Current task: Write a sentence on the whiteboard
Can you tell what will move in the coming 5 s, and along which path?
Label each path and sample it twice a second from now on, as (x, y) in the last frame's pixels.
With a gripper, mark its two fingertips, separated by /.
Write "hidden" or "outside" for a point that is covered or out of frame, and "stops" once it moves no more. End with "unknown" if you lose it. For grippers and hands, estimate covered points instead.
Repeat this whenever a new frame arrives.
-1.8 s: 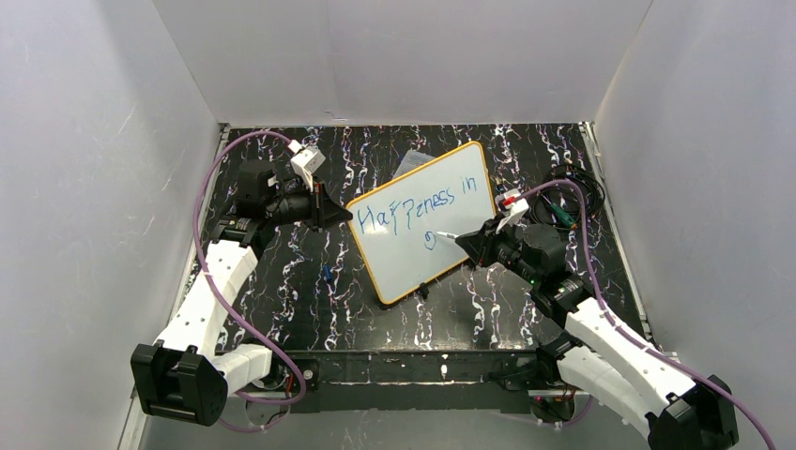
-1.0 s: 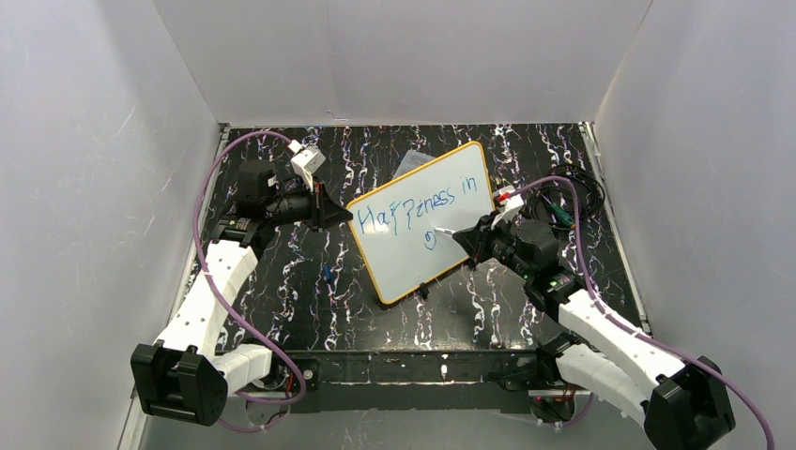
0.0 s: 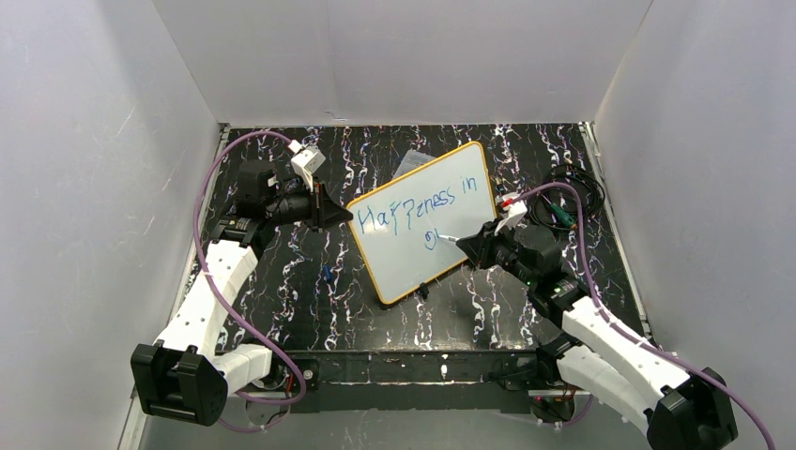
white marker pen: (461, 241) (458, 233) (461, 230) (461, 232) (463, 234) (465, 239) (467, 228) (469, 228) (471, 230) (472, 234) (470, 226)
robot's right gripper: (459, 240)/(462, 239) (455, 231)/(458, 230) (462, 228)/(465, 227) (460, 231)/(462, 230) (461, 235)/(464, 234) (462, 239)/(465, 238) (465, 226)/(468, 225) (468, 226)/(471, 225) (468, 229)/(471, 228) (470, 235)/(473, 235) (468, 224)/(471, 224)

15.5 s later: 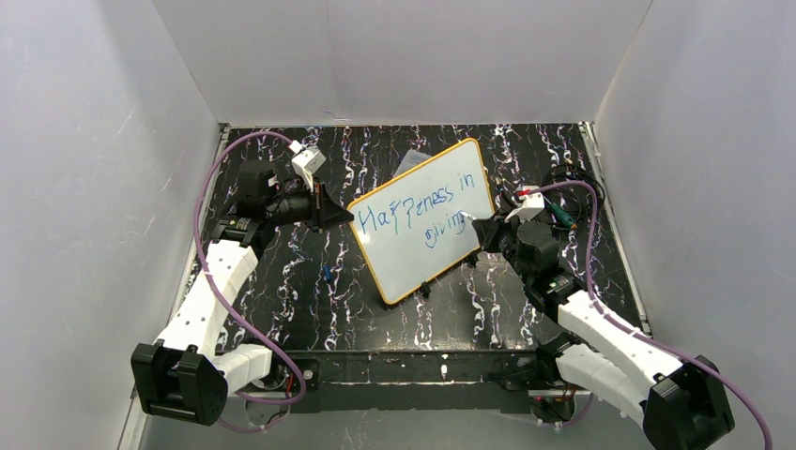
white marker pen: (479, 223) (479, 225) (480, 227) (484, 231) (486, 230) (487, 227) (497, 229) (493, 236) stops
robot's left gripper: (354, 217)/(354, 217) (354, 217)/(354, 217) (354, 217)/(354, 217) (354, 217)/(354, 217) (354, 217)/(354, 217) (354, 217)/(354, 217) (344, 216)/(353, 222) (327, 222)/(348, 232) (300, 265)/(323, 257) (317, 282)/(331, 274) (325, 276)/(333, 273)
robot's right gripper: (476, 220)/(479, 221) (476, 224)/(479, 224) (476, 226)/(479, 226) (479, 231)/(482, 231) (484, 229)/(487, 229) (483, 225)/(486, 225) (495, 225)/(499, 225) (489, 236)/(493, 236) stops

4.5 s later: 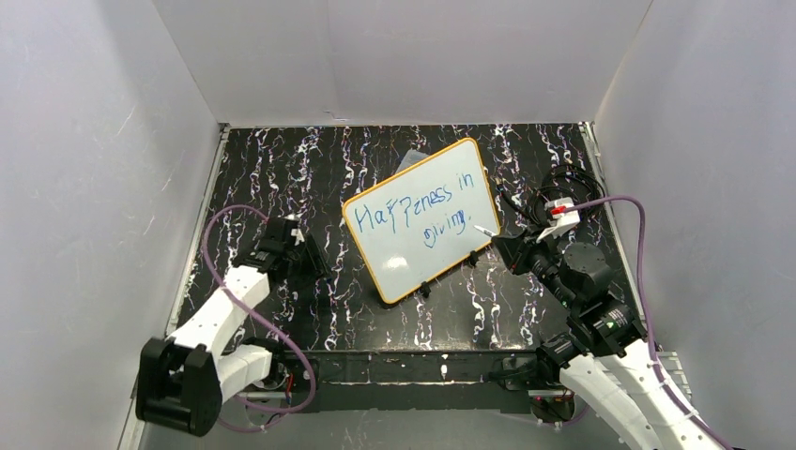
white marker pen: (497, 237) (497, 238) (494, 239) (465, 250) (437, 259) (424, 270) (418, 280) (414, 288) (411, 290) (409, 292) (420, 298)
blue marker cap: (327, 273) hidden hidden hidden (350, 271) (378, 307) (384, 306) (386, 306) (386, 306) (389, 306) (400, 312)
robot's left gripper: (319, 282)/(332, 275) (325, 275)/(332, 272) (327, 273)/(327, 273) (313, 252)/(313, 252) (352, 275)/(353, 275) (379, 311)/(379, 312) (384, 309)/(384, 309) (384, 309)/(384, 309) stops
robot's right gripper: (495, 237)/(498, 237) (494, 238)/(497, 238) (492, 239)/(495, 238) (460, 251)/(463, 250) (439, 258)/(440, 256) (427, 270)/(428, 269) (422, 277)/(423, 276) (418, 283)/(419, 282) (415, 284)/(415, 283) (409, 291)/(409, 290) (408, 296)/(409, 294)

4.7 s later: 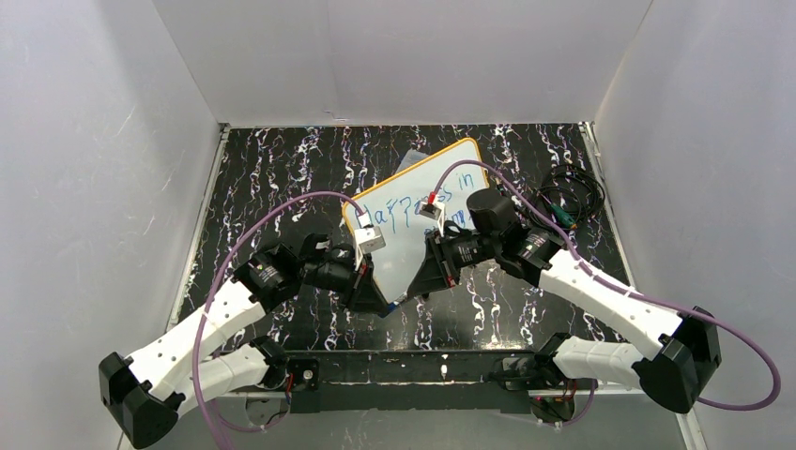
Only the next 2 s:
white marker pen: (409, 293) (429, 302) (449, 306) (464, 290) (464, 292)
blue marker cap: (389, 308) (410, 314) (430, 313) (443, 285) (442, 286)
robot's left gripper: (389, 309)/(390, 309) (387, 292)/(394, 304) (346, 244)/(367, 256) (291, 228)/(326, 228) (244, 226)/(283, 214)
robot's right gripper: (408, 293)/(409, 292) (412, 303)/(413, 302) (444, 302)/(447, 301) (469, 278)/(502, 279) (514, 215)/(553, 222)

